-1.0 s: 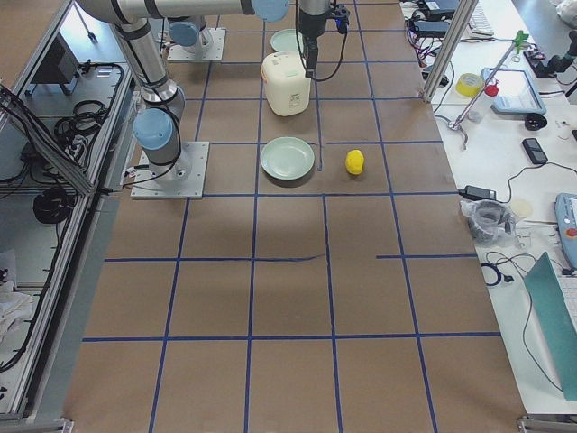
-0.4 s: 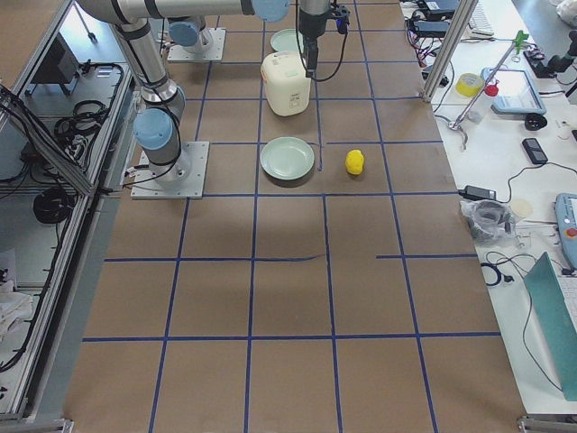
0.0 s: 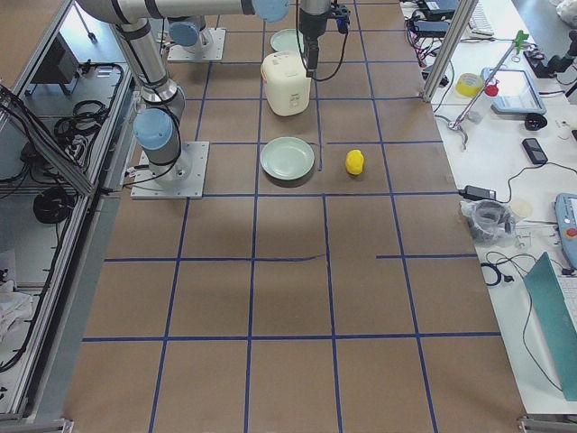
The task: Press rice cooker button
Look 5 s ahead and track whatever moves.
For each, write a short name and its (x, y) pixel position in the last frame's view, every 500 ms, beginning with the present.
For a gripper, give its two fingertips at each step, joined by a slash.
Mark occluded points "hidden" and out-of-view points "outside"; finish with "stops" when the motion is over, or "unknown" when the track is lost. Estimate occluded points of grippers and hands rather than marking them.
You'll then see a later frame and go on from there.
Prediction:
robot gripper: (310, 78)/(310, 75) (311, 78)/(311, 75) (311, 79)/(311, 76) (304, 70)/(304, 68) (296, 59)/(296, 57) (291, 56)/(291, 53) (292, 66)/(292, 63) (293, 69)/(293, 66) stops

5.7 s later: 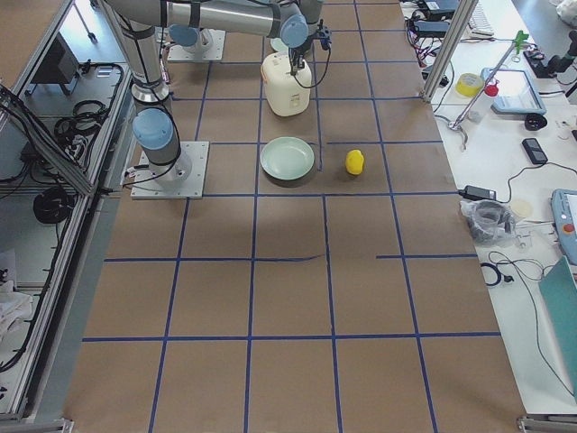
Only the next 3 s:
cream rice cooker lid: (286, 67) (283, 55) (280, 44) (278, 35) stops
robot gripper: (294, 75)/(294, 72) (297, 63)/(297, 60) (301, 51)/(301, 48) (305, 45)/(305, 43) (311, 55)/(311, 53) (317, 66)/(317, 63) (321, 73)/(321, 70)

